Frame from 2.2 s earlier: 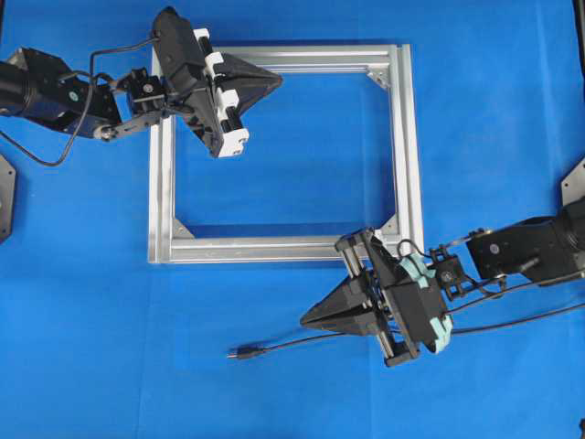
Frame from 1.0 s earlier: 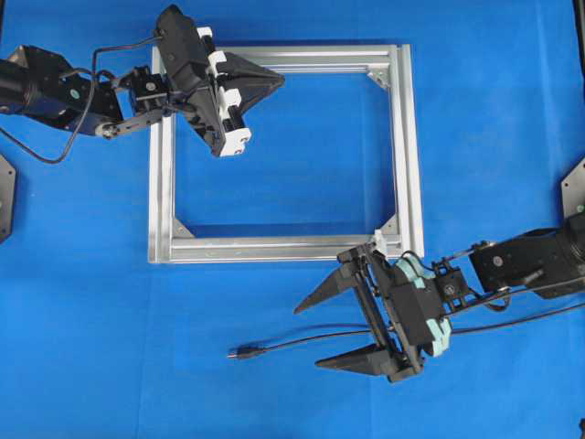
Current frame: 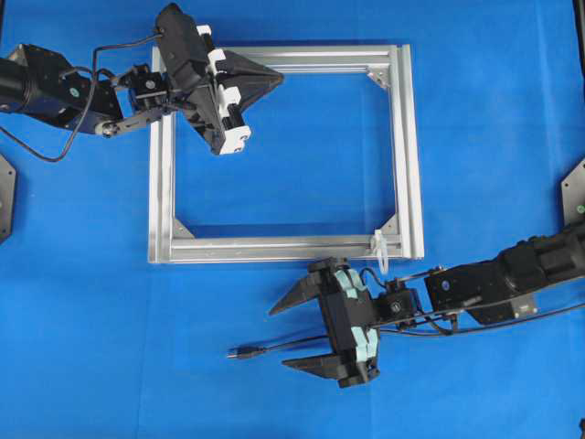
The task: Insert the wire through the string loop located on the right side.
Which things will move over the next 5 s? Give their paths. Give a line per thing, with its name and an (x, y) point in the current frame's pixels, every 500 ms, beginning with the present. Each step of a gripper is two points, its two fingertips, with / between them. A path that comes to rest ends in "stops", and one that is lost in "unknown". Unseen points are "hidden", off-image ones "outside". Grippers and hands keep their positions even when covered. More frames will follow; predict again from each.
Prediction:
black wire with USB plug: (407, 333) (407, 333) (407, 333) (407, 333) (407, 335) (408, 335) (408, 335) (408, 335) (436, 322) (474, 304) (492, 293)
robot's right gripper: (271, 368)/(262, 312) (269, 363)/(263, 327) (265, 346)/(265, 344) (270, 348)/(269, 346) (275, 350)/(275, 348) (275, 350)/(275, 348) (276, 350)/(275, 348) (276, 350)/(275, 348) (332, 340)/(332, 338) (418, 319)/(417, 317) (447, 306)/(447, 304)

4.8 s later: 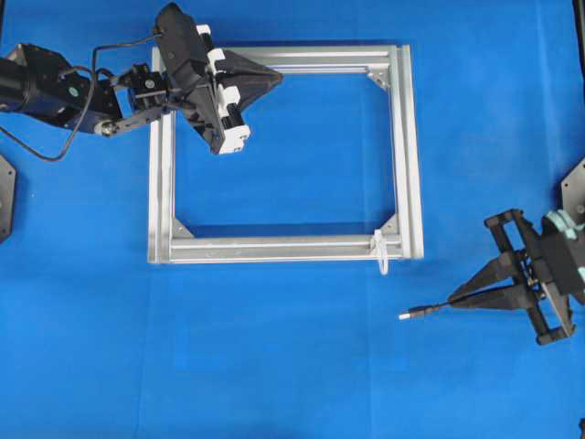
black wire with USB plug: (492, 294) (490, 274) (489, 246) (491, 244) (491, 244) (491, 244) (491, 244) (487, 245) (477, 247) (464, 250) (460, 252)
robot's left gripper: (276, 79)/(277, 83) (275, 79)/(277, 83) (275, 79)/(277, 83) (275, 79)/(277, 83) (276, 79)/(277, 83) (275, 79)/(277, 83) (276, 79)/(277, 83) (276, 79)/(277, 83) (276, 79)/(277, 83) (275, 79)/(277, 83) (284, 137)/(285, 141)
robot's right gripper: (446, 307)/(445, 305) (444, 289)/(444, 287) (437, 252)/(437, 250) (437, 252)/(437, 250) (437, 252)/(437, 250) (437, 252)/(437, 250) (437, 251)/(436, 249) (436, 251)/(436, 249) (401, 256)/(401, 254) (374, 251)/(374, 249) (375, 250)/(375, 248)

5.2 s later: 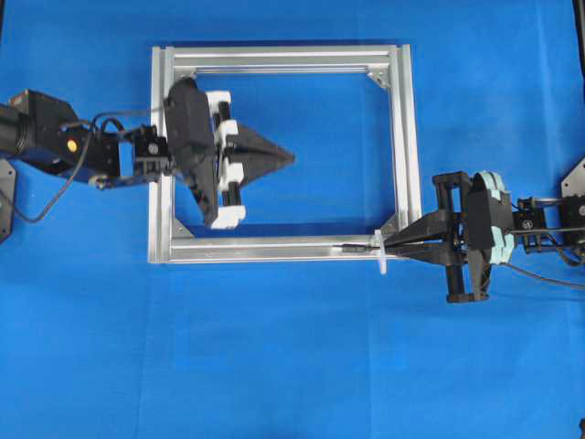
robot's left gripper: (286, 164)/(286, 168) (284, 224)/(284, 228) (278, 252)/(278, 256) (340, 266)/(340, 270) (361, 259)/(361, 264) (359, 230)/(356, 293) (350, 228)/(348, 285) (351, 227)/(349, 284) (350, 235)/(349, 276) (351, 251)/(351, 260) (351, 251)/(351, 260)
robot's right gripper: (377, 250)/(377, 248) (377, 249)/(377, 247) (377, 250)/(377, 248) (377, 249)/(377, 247) (377, 250)/(377, 248) (377, 249)/(377, 247) (377, 249)/(377, 247) (377, 249)/(377, 248) (377, 249)/(377, 247) (377, 250)/(377, 248) (381, 279)/(379, 221)

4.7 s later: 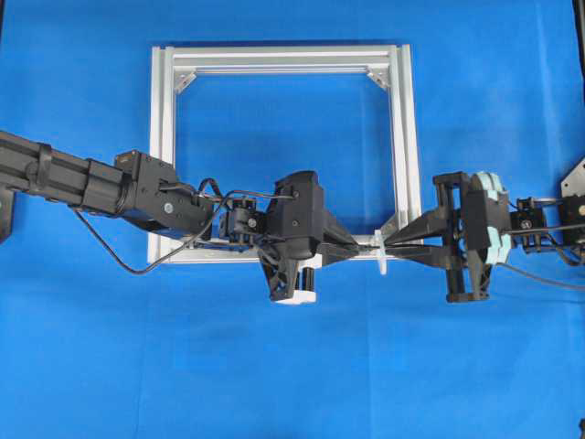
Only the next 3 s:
black wire with USB plug: (461, 252) (461, 252) (434, 256) (403, 264) (373, 261) (360, 258) (380, 254)
robot's left gripper: (351, 251)/(351, 260) (351, 251)/(351, 260) (333, 247)/(332, 256) (244, 232)/(244, 241) (170, 231)/(169, 239) (145, 235)/(143, 244) (147, 213)/(138, 267)
robot's right gripper: (379, 256)/(379, 243) (381, 281)/(379, 220) stops

